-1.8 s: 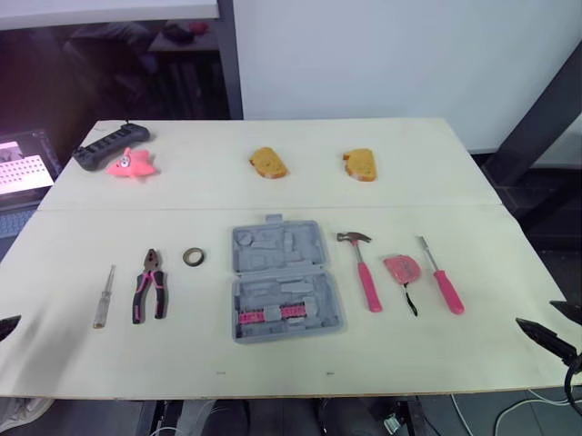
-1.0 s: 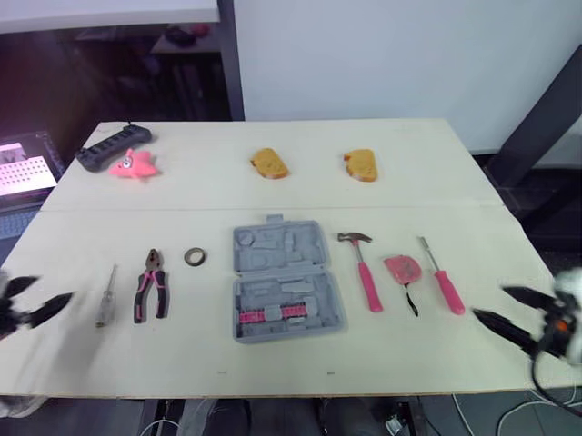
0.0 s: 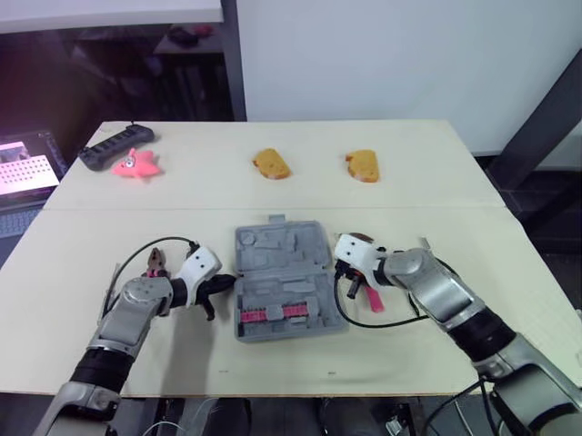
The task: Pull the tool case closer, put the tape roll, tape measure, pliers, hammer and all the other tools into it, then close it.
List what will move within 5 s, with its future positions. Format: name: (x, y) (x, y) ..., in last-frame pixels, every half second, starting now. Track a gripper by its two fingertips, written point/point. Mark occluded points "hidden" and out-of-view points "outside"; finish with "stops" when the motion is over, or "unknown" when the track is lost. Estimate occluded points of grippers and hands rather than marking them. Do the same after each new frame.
grey tool case: (285, 282) (277, 298) (269, 315) (265, 325) (268, 332) (270, 345) (270, 350) stops
left gripper: (235, 277)/(236, 280) (228, 291)/(230, 294) (222, 306)/(223, 308) (219, 314)/(220, 317) (221, 318)/(222, 321) (222, 329)/(223, 332) (221, 335)/(223, 338) (192, 333)/(195, 336) (147, 318)/(152, 324) (144, 285)/(155, 299) (140, 253)/(158, 275)
right gripper: (335, 266)/(334, 270) (324, 282)/(323, 286) (314, 298)/(313, 302) (308, 308)/(307, 312) (311, 313)/(310, 317) (316, 325)/(315, 328) (316, 330)/(315, 333) (341, 322)/(340, 326) (373, 303)/(369, 312) (361, 282)/(354, 304) (349, 261)/(338, 296)

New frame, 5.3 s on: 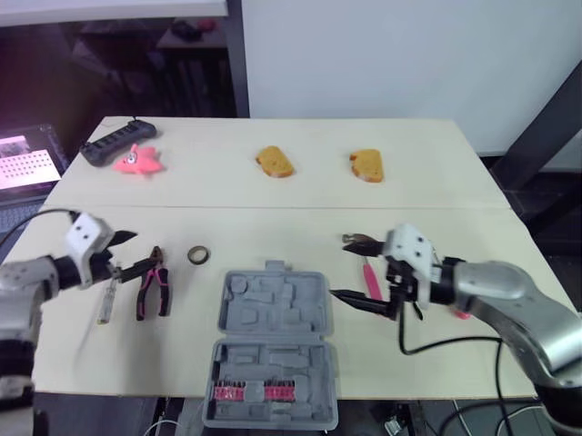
black tape roll: (195, 257) (195, 257) (194, 257) (195, 253) (213, 257) (231, 280) (233, 283) stops
left gripper: (138, 233)/(160, 261) (194, 246)/(195, 277) (199, 250)/(198, 278) (198, 252)/(199, 260) (212, 257)/(215, 266) (229, 279)/(229, 291) (237, 281)/(228, 299) (240, 274)/(228, 298) (238, 262)/(231, 286) (237, 273)/(236, 286) (242, 278)/(240, 288)
right gripper: (342, 248)/(329, 291) (297, 245)/(287, 289) (298, 246)/(285, 289) (297, 245)/(283, 288) (297, 247)/(282, 289) (298, 248)/(281, 289) stops

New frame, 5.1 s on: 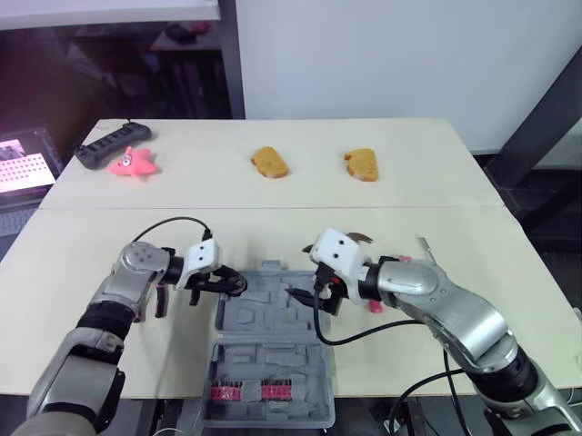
pink tape measure: (403, 270) (403, 270) (403, 270) (403, 270) (403, 270) (403, 270) (403, 270) (403, 272) (408, 312) (411, 340) (413, 366)
left gripper: (244, 280)/(241, 289) (209, 261)/(209, 271) (90, 271)/(99, 286) (4, 307)/(29, 323) (66, 297)/(95, 322) (189, 279)/(202, 323) (211, 277)/(219, 328) (217, 279)/(222, 332) (223, 280)/(227, 333) stops
right gripper: (302, 250)/(284, 289) (339, 248)/(319, 283) (447, 266)/(418, 294) (524, 291)/(489, 314) (488, 291)/(457, 308) (418, 289)/(396, 292) (408, 290)/(394, 291) (407, 293)/(400, 294) (412, 335)/(405, 336) (413, 366)/(390, 372) (415, 393)/(380, 406)

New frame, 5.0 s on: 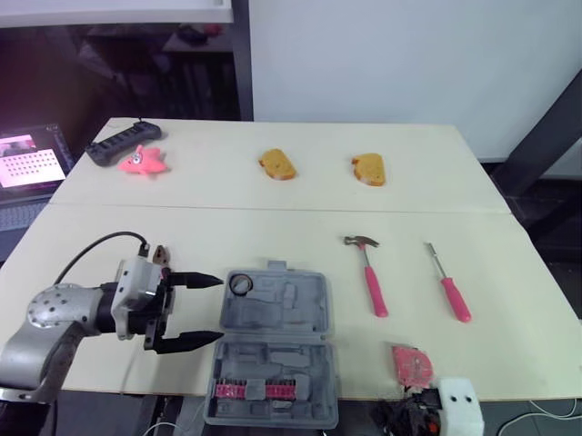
pink tape measure: (413, 366) (411, 363) (414, 366) (413, 364) (381, 318) (317, 281) (306, 283) (305, 284) stops
left gripper: (225, 282)/(225, 334) (224, 286)/(226, 340) (221, 288)/(225, 341) (220, 287)/(225, 340) (216, 279)/(222, 328) (210, 271)/(219, 317) stops
right gripper: (414, 396)/(376, 406) (426, 354)/(416, 402) (410, 341)/(425, 391) (405, 342)/(414, 386) (372, 297)/(375, 339) (312, 269)/(315, 296) (303, 271)/(306, 298) (301, 271)/(303, 300) (298, 270)/(298, 300) (293, 267)/(292, 286) (293, 269)/(290, 281)

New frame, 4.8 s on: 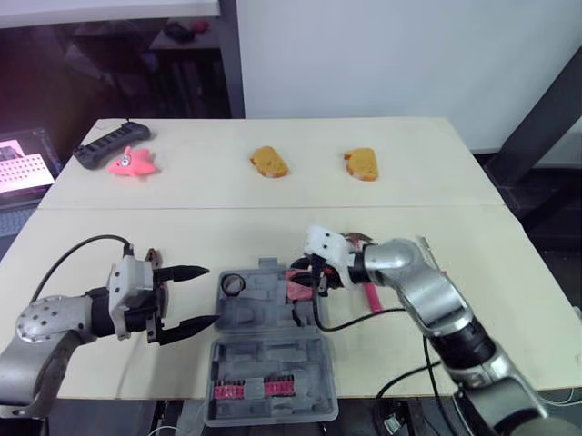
left gripper: (210, 271)/(220, 316) (211, 267)/(221, 312) (210, 271)/(220, 315) (190, 263)/(204, 305) (99, 268)/(122, 300) (3, 304)/(35, 323) (37, 303)/(71, 319) (118, 269)/(157, 271) (132, 271)/(172, 274) (143, 273)/(176, 274) (146, 273)/(171, 274)
right gripper: (290, 265)/(288, 278) (298, 275)/(294, 286) (301, 280)/(297, 290) (308, 266)/(303, 277) (402, 267)/(388, 286) (520, 309)/(491, 330) (480, 286)/(454, 311) (355, 243)/(341, 287) (327, 252)/(316, 299) (314, 255)/(304, 305) (311, 255)/(300, 306)

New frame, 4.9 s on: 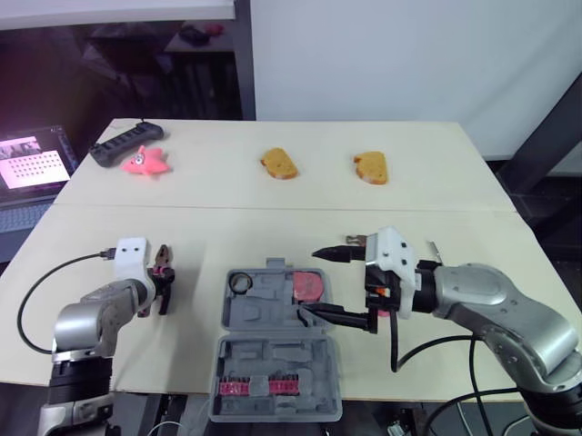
black and pink pliers: (157, 282) (160, 279) (209, 279) (219, 277) (229, 276) (232, 276) (238, 276) (256, 277) (256, 301) (257, 303) (258, 306)
left gripper: (148, 273)/(173, 273) (155, 270)/(177, 278) (214, 270)/(221, 292) (223, 269)/(231, 292) (233, 268)/(240, 291) (236, 267)/(244, 291) (246, 251)/(248, 289) (179, 252)/(184, 292) (171, 279)/(171, 328) (172, 276)/(172, 325) (174, 272)/(175, 320)
right gripper: (311, 254)/(300, 305) (305, 256)/(296, 306) (277, 257)/(276, 303) (268, 263)/(267, 294) (258, 269)/(257, 285) (256, 272)/(256, 282) (260, 271)/(260, 279) (281, 270)/(281, 278) (279, 292)/(279, 301) (278, 294)/(278, 303) (277, 298)/(277, 308)

